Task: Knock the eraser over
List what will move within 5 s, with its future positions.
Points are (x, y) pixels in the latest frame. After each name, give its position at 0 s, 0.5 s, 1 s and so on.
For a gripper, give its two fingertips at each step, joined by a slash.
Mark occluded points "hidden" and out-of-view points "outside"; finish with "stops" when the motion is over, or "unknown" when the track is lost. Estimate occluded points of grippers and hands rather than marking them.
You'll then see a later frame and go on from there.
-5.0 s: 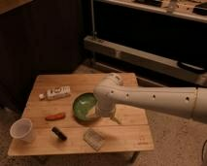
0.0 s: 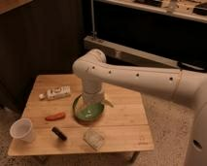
robot's right gripper: (106, 108)/(77, 115) (104, 107)/(75, 116) (95, 106)/(71, 119) (93, 106)/(78, 114) (80, 104)/(74, 109) (75, 111)/(69, 116) (67, 118)/(60, 123) (68, 117)/(62, 123) (66, 124)/(60, 130) (67, 125)/(62, 131) (67, 129)/(61, 135)

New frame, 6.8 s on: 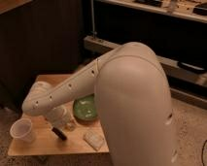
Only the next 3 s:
robot's right gripper: (72, 129)/(69, 132) (75, 126)/(72, 130) (74, 125)/(71, 129) (73, 123)/(70, 127) (76, 117)/(66, 131) (71, 122)/(66, 129) (72, 118)/(62, 132)

